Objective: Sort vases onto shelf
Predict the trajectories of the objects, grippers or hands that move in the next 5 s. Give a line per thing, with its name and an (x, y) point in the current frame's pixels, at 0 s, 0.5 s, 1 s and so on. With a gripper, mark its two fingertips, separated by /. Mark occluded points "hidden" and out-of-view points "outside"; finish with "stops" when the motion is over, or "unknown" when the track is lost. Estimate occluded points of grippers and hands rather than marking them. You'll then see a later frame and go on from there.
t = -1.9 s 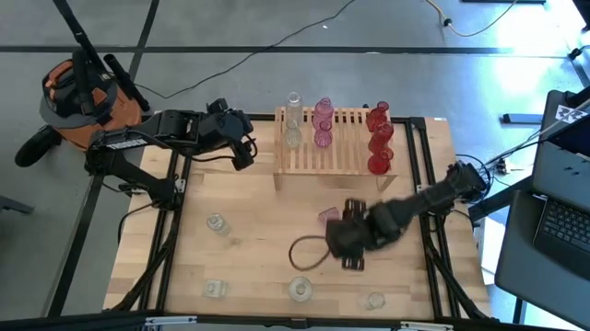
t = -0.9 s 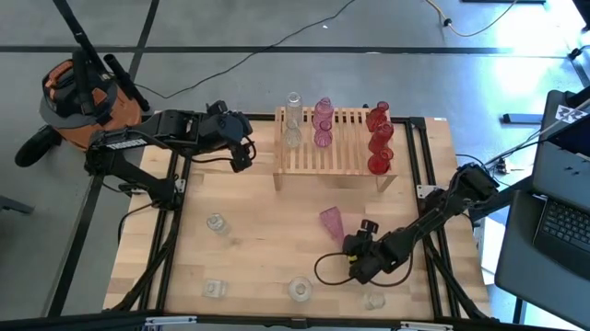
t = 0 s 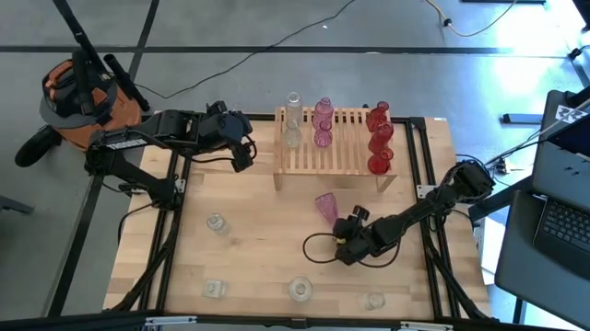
pink ribbed glass vase: (329, 211) (328, 211) (327, 210) (337, 211) (358, 223) (358, 237) (372, 258) (395, 274) (396, 271) (386, 261) (378, 260)
robot's right gripper: (336, 236)/(341, 226) (330, 236)/(338, 228) (331, 233)/(336, 229) (353, 233)/(355, 229) (390, 234)/(390, 229) (386, 246)/(386, 242) (399, 266)/(399, 261) (426, 291)/(428, 286) (405, 280)/(408, 275) (395, 271)/(399, 265) (382, 267)/(388, 255)

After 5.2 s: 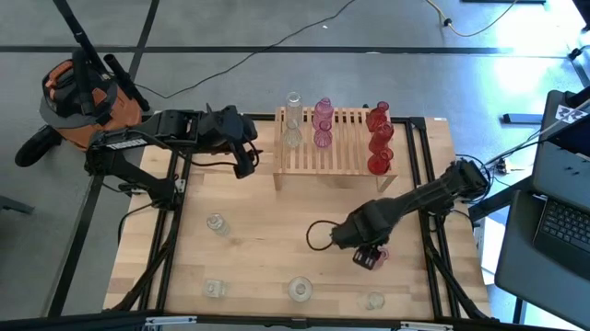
robot's left gripper: (257, 134)/(263, 150) (258, 137)/(263, 154) (263, 134)/(268, 151) (278, 123)/(285, 140) (287, 123)/(294, 139) (285, 126)/(293, 141) (283, 116)/(293, 130) (284, 118)/(295, 130) (282, 116)/(293, 127) (283, 121)/(294, 133) (281, 121)/(293, 133)
robot's right gripper: (375, 253)/(382, 239) (383, 279)/(392, 264) (382, 254)/(389, 242) (382, 190)/(388, 179) (377, 197)/(377, 181) (419, 177)/(420, 164) (422, 191)/(419, 173) (419, 144)/(418, 128) (431, 182)/(426, 173) (413, 221)/(408, 214) (410, 220)/(404, 212)

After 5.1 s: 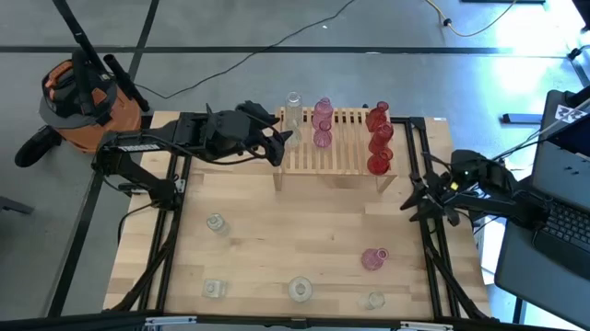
pink ribbed glass vase: (374, 259) (374, 259) (374, 259) (374, 259) (374, 259) (374, 259) (374, 259) (368, 247) (352, 221) (323, 179) (324, 155)
robot's left gripper: (280, 119)/(292, 131) (279, 117)/(291, 128) (278, 116)/(290, 127) (279, 118)/(290, 131) (281, 124)/(291, 137) (281, 124)/(291, 137) (281, 124)/(291, 137) (282, 126)/(292, 139) (278, 128)/(287, 143) (262, 109)/(273, 124) (247, 103)/(258, 118)
robot's right gripper: (408, 218)/(402, 211) (402, 200)/(395, 192) (376, 216)/(370, 205) (407, 245)/(401, 236) (398, 254)/(391, 238) (385, 262)/(378, 243) (371, 263)/(367, 246) (365, 249)/(365, 245) (339, 211)/(339, 207) (305, 161)/(306, 157) (315, 148)/(317, 146)

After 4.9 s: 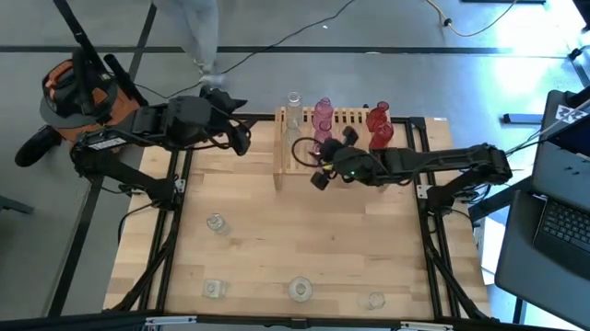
robot's left gripper: (248, 103)/(259, 117) (247, 101)/(258, 116) (246, 99)/(258, 113) (246, 99)/(258, 113) (246, 98)/(258, 112) (246, 98)/(258, 112) (247, 132)/(252, 148) (214, 174)/(220, 188) (204, 208)/(211, 220) (211, 212)/(218, 223) (213, 216)/(215, 219)
robot's right gripper: (311, 150)/(313, 147) (322, 148)/(325, 146) (323, 142)/(326, 141) (320, 141)/(324, 139) (319, 140)/(327, 135) (319, 131)/(332, 123) (308, 189)/(306, 172) (313, 193)/(315, 176) (319, 194)/(320, 177) (324, 194)/(323, 178) (324, 192)/(324, 175)

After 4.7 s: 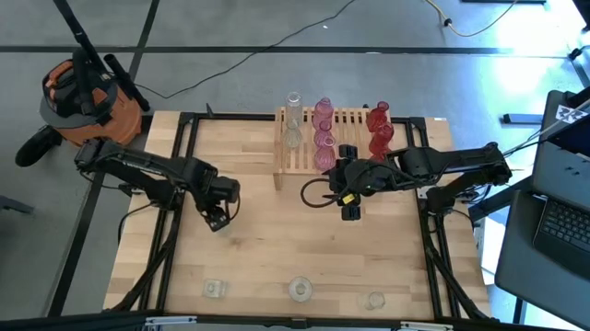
clear glass bottle vase: (218, 224) (220, 220) (257, 178) (272, 159) (282, 149) (286, 154) (287, 157) (288, 156) (289, 155) stops
robot's left gripper: (212, 213)/(216, 220) (219, 212)/(220, 213) (249, 172)/(250, 173) (278, 158)/(279, 159) (278, 146)/(279, 147) (280, 146)/(281, 149) (282, 143)/(284, 146) (282, 137)/(286, 143) (286, 135)/(289, 141) (272, 133)/(275, 139) (274, 151)/(277, 157)
robot's right gripper: (324, 193)/(323, 176) (323, 191)/(324, 174) (323, 187)/(324, 171) (323, 184)/(324, 168) (323, 184)/(324, 168) (323, 184)/(325, 167) (323, 183)/(325, 166) stops

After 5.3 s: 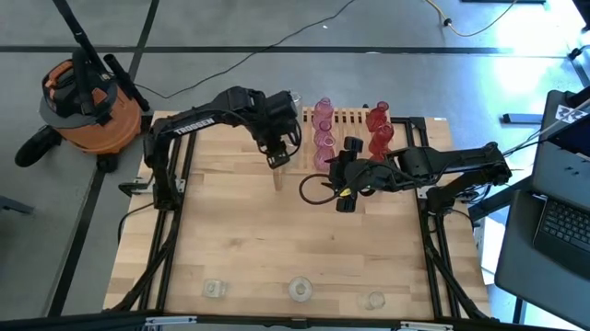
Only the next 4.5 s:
robot's left gripper: (280, 147)/(283, 153) (262, 136)/(264, 144) (260, 150)/(263, 154) (245, 204)/(247, 206) (250, 284)/(250, 287) (254, 259)/(253, 262) (285, 261)/(283, 264) (266, 176)/(266, 176) (298, 279)/(298, 279) (286, 294)/(285, 300)
robot's right gripper: (323, 180)/(326, 164) (324, 184)/(325, 167) (325, 177)/(323, 160) (331, 179)/(328, 162) (329, 180)/(327, 163) (328, 187)/(328, 171) (330, 196)/(333, 179) (345, 217)/(343, 199) (360, 223)/(359, 204) (359, 224)/(358, 205)

